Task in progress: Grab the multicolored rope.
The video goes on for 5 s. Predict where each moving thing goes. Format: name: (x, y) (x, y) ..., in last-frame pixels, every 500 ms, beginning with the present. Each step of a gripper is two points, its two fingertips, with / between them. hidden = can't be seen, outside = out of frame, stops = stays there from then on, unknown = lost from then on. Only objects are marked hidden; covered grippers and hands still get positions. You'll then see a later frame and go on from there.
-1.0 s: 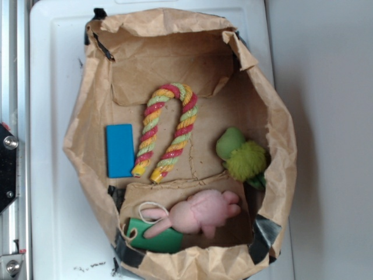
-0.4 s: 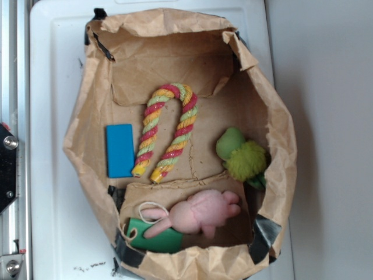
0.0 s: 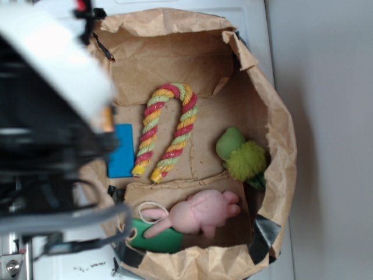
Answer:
black robot gripper: (67, 184)/(73, 128) (144, 170)/(151, 115) (168, 152)/(181, 101) (174, 138)/(189, 90) (175, 127)/(191, 80) (176, 125)/(191, 80) (180, 122)/(193, 80) (176, 114)/(186, 79) (177, 106)/(184, 82) (177, 99)/(182, 84) (172, 95)/(175, 79)

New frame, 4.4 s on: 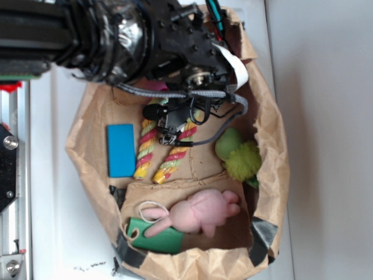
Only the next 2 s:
multicolored twisted rope: (170, 130) (167, 126) (165, 123) (172, 121) (184, 139)
black robot gripper: (178, 100)/(183, 85) (173, 96)/(177, 80) (167, 92)/(170, 75) (173, 88)/(174, 69) (185, 104)/(183, 83)

